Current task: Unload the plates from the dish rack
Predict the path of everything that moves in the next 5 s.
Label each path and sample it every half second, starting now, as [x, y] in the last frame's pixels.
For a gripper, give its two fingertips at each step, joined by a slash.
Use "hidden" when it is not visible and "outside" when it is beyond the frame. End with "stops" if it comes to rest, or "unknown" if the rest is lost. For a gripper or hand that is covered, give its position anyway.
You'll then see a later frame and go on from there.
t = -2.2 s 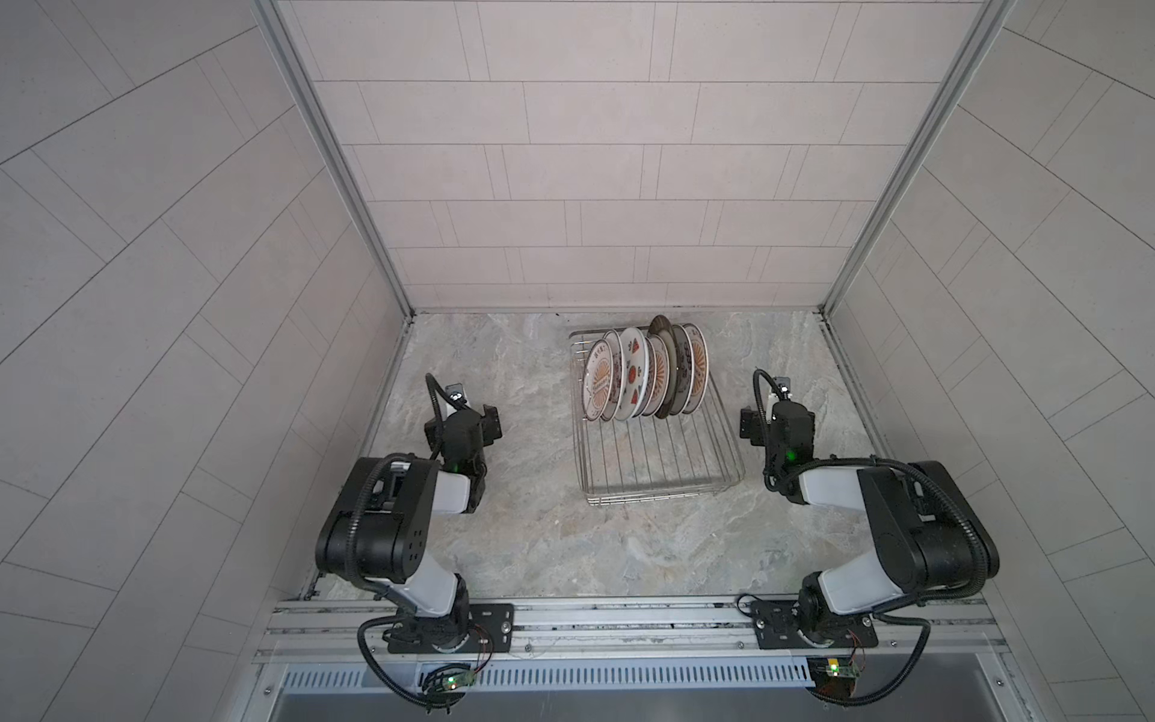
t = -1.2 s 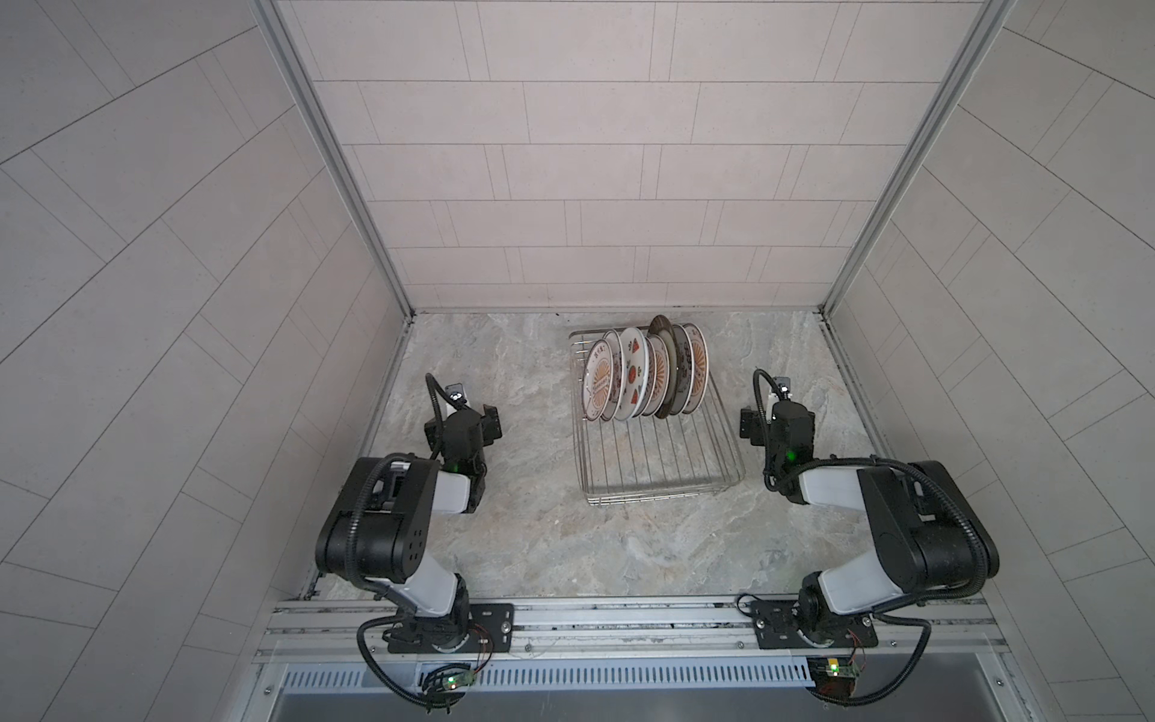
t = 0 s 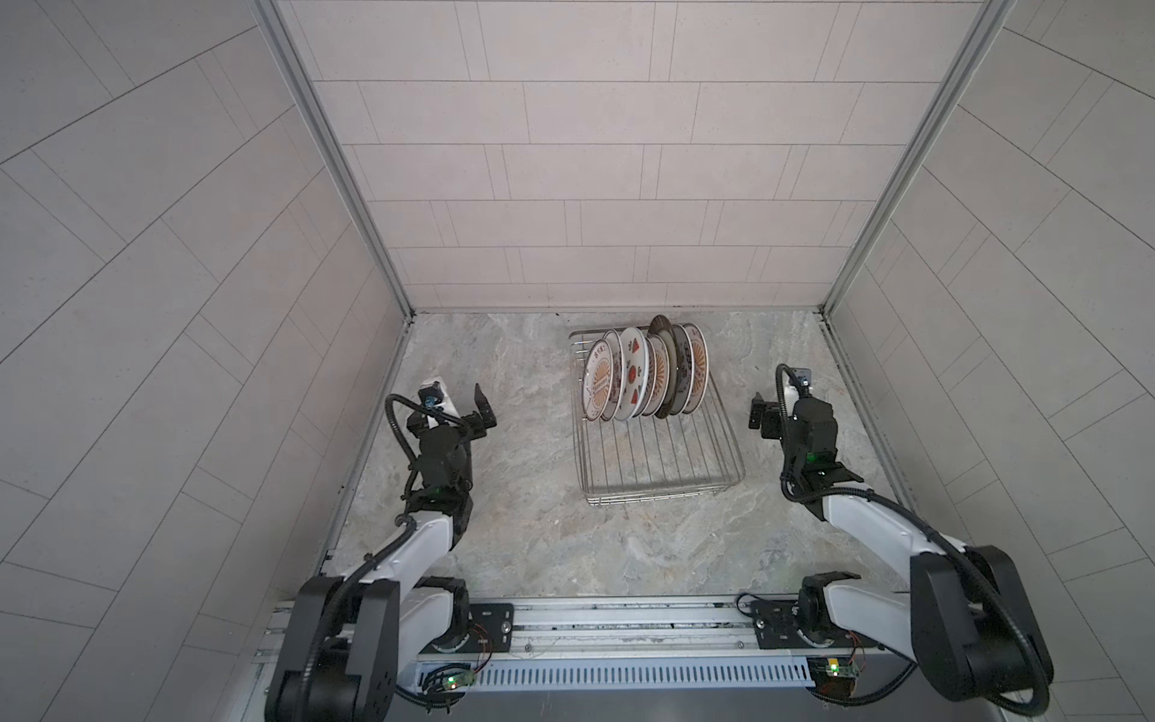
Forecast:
left gripper: [476, 383]/[422, 397] [495, 390]/[451, 402] [514, 400]/[484, 408] [585, 406]/[553, 404] [605, 395]/[569, 393] [609, 395]/[573, 394] stops
right gripper: [756, 393]/[812, 401] [748, 396]/[794, 400] [737, 403]/[773, 404] [691, 389]/[731, 386] [675, 364]/[713, 365] [666, 355]/[699, 355] [659, 349]/[687, 347] [653, 347]/[679, 345] stops

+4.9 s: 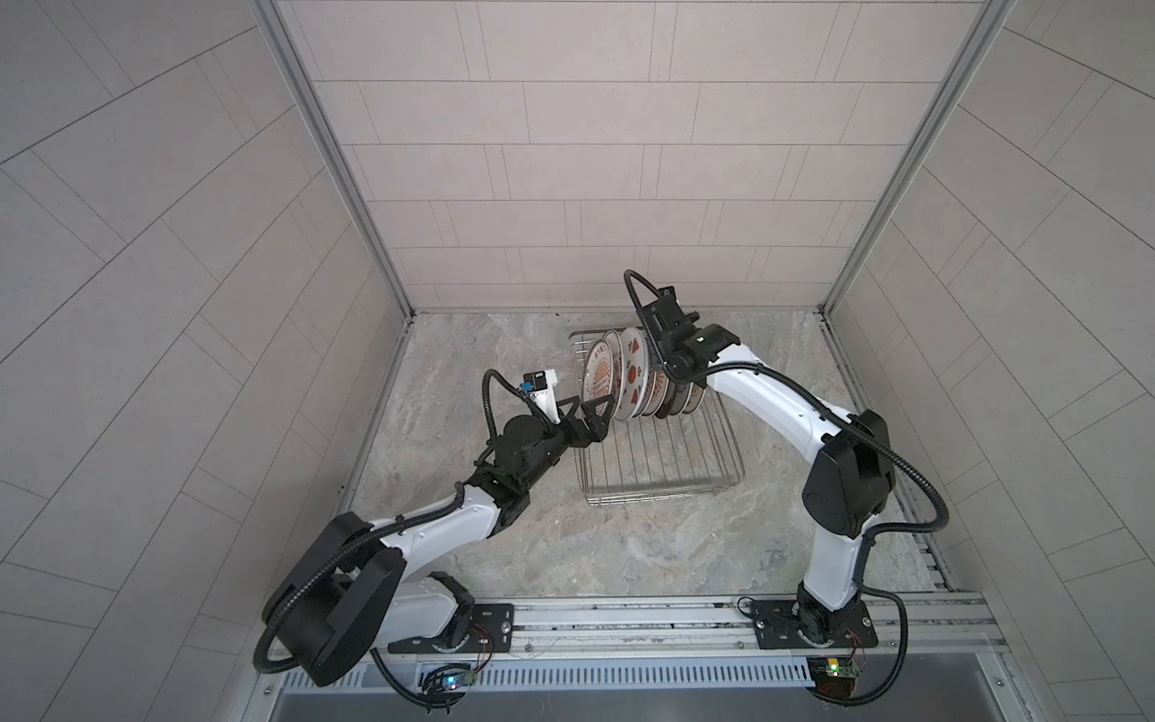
cream plate with dark striped rim: [662, 366] [662, 366] [662, 366] [662, 366] [670, 364] [682, 359] [699, 362] [690, 363] [661, 369] [646, 375] [645, 372]
left gripper: [614, 397]/[577, 397] [612, 397]/[577, 399] [612, 399]/[576, 401] [610, 399]/[574, 402] [609, 399]/[574, 403] [607, 399]/[574, 403] [606, 399]/[574, 403] [612, 400]/[579, 401] [615, 401]/[596, 403] stops
right gripper: [653, 345]/[673, 343] [655, 345]/[670, 343] [659, 345]/[666, 345] [657, 345]/[665, 345] [664, 348]/[672, 348] [677, 354]/[684, 354] [707, 367]/[713, 368] [721, 354]/[725, 361] [704, 347]/[709, 356] [691, 348]/[696, 357] [690, 345]/[695, 356]

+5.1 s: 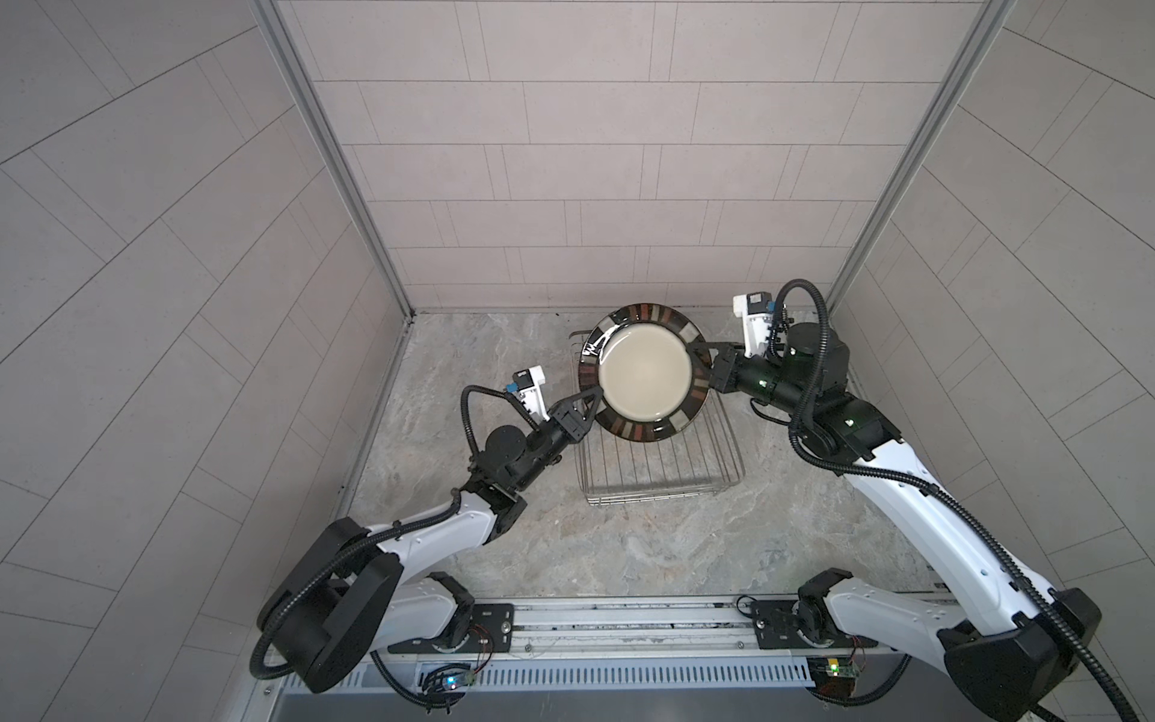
cream plate with dark striped rim: [644, 372] [644, 375] [635, 383] [616, 392] [586, 382] [533, 375] [499, 392] [486, 413] [478, 407] [471, 396] [473, 397]
left gripper: [601, 386]/[599, 401] [599, 390]/[597, 401] [588, 397]/[587, 406] [571, 408]/[569, 416] [541, 402]/[541, 411] [497, 403]/[498, 412] [471, 424]/[471, 431] [461, 442]/[461, 447] [457, 432]/[457, 437] [453, 419]/[453, 424] [456, 417]/[454, 426]
right gripper: [689, 345]/[695, 356] [677, 347]/[695, 361] [664, 354]/[689, 366] [660, 358]/[682, 375] [646, 375]/[671, 384] [592, 398]/[625, 399] [547, 423]/[572, 442] [525, 435]/[549, 457] [511, 435]/[535, 456] [500, 433]/[524, 453] [502, 435]/[527, 455]

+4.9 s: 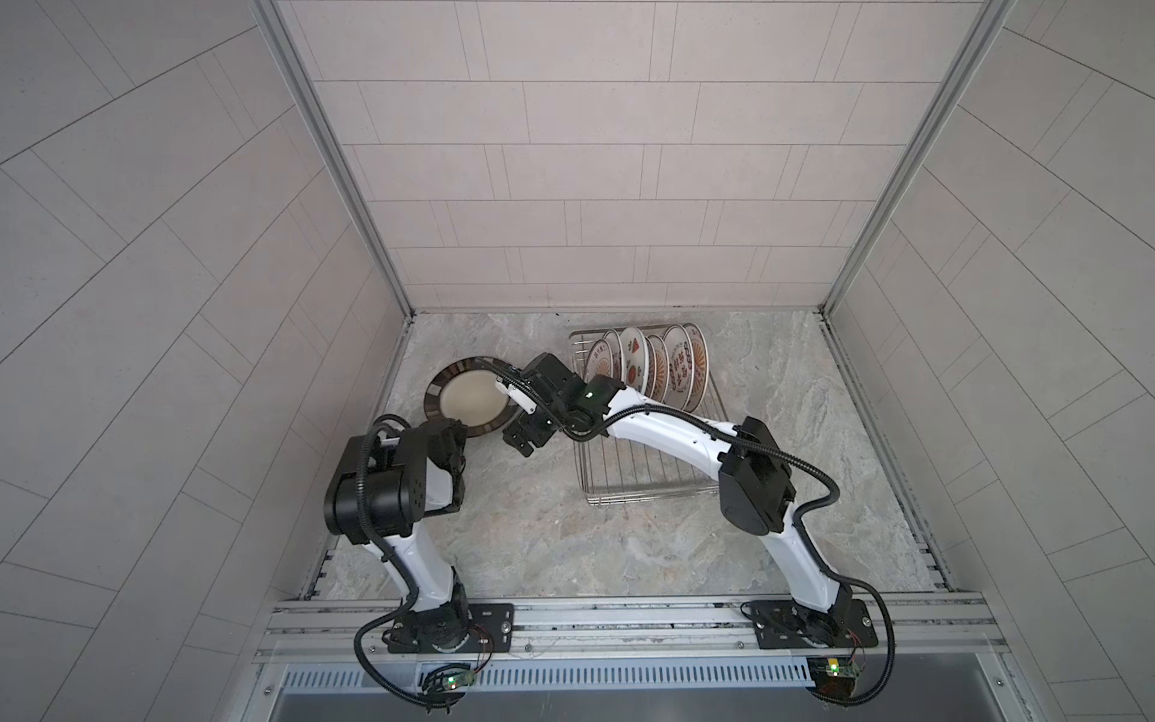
left gripper: [457, 419]/[455, 426] [453, 406]/[453, 424] [442, 397]/[446, 418] [458, 397]/[457, 415] [540, 408]/[512, 417] [593, 427]/[560, 423] [606, 422]/[571, 417] [607, 414]/[570, 411] [602, 409]/[565, 408] stops
right gripper: [502, 435]/[527, 455] [502, 437]/[527, 457] [523, 435]/[549, 460] [558, 427]/[585, 457] [607, 410]/[634, 438] [644, 383]/[668, 401] [638, 364]/[662, 379] [635, 361]/[658, 370] [627, 363]/[651, 368] stops

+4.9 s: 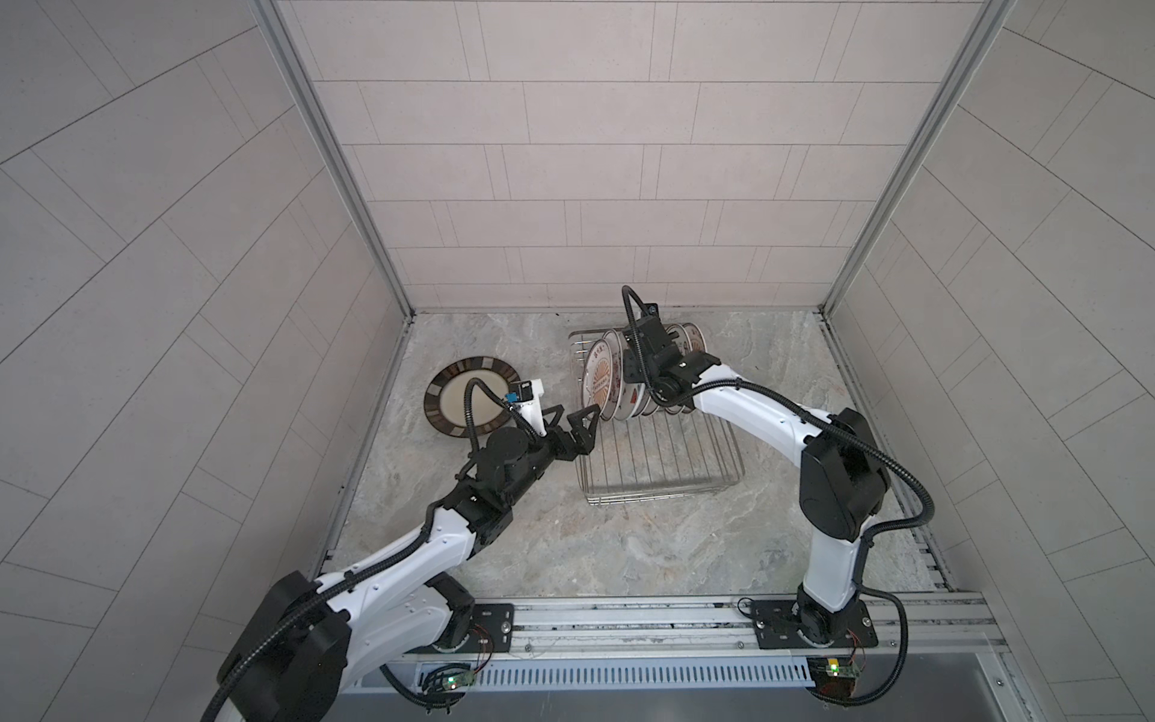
white plate with watermelon pattern: [632, 374] [632, 374] [632, 374] [632, 374] [630, 374] [644, 371] [670, 378] [677, 395] [658, 402] [644, 401] [640, 408]
left gripper: [597, 406]/[561, 406] [593, 406]/[556, 408] [588, 406]/[550, 410] [587, 408]/[549, 410] [585, 408]/[547, 411] [585, 408]/[548, 412] [588, 410]/[552, 412] [597, 417]/[563, 415] [604, 418]/[581, 419] [603, 414]/[595, 422] [606, 418]/[602, 424]
right gripper: [621, 361]/[644, 365] [620, 360]/[641, 363] [619, 359]/[637, 361] [625, 361]/[634, 361] [625, 363]/[632, 363] [640, 364]/[647, 364] [682, 368]/[686, 371] [706, 373]/[710, 381] [689, 378]/[694, 386] [676, 377]/[682, 385] [664, 383]/[679, 394]

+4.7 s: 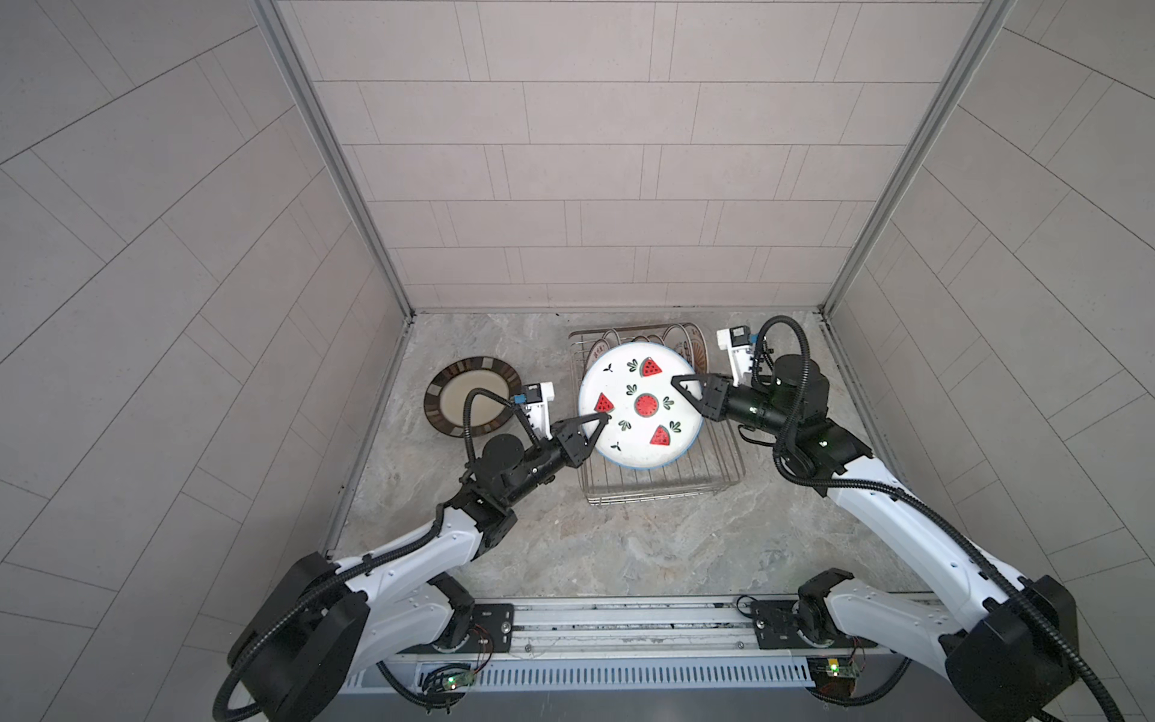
white plate with watermelon pattern: [641, 404] [639, 411] [626, 408] [570, 389] [513, 382] [486, 390] [473, 401] [469, 412] stops
left gripper: [608, 417]/[605, 422] [604, 419]/[600, 425] [590, 415]/[587, 421] [539, 404]/[537, 412] [490, 405]/[488, 414] [466, 416]/[466, 424] [455, 428]/[455, 435] [452, 435]/[452, 442] [450, 435]/[450, 442] [448, 428]/[448, 435] [452, 417]/[452, 429]
right gripper: [671, 379]/[679, 388] [658, 387]/[680, 400] [655, 394]/[686, 406] [648, 410]/[684, 418] [594, 428]/[631, 440] [554, 428]/[584, 451] [532, 429]/[555, 457] [526, 433]/[548, 459] stops

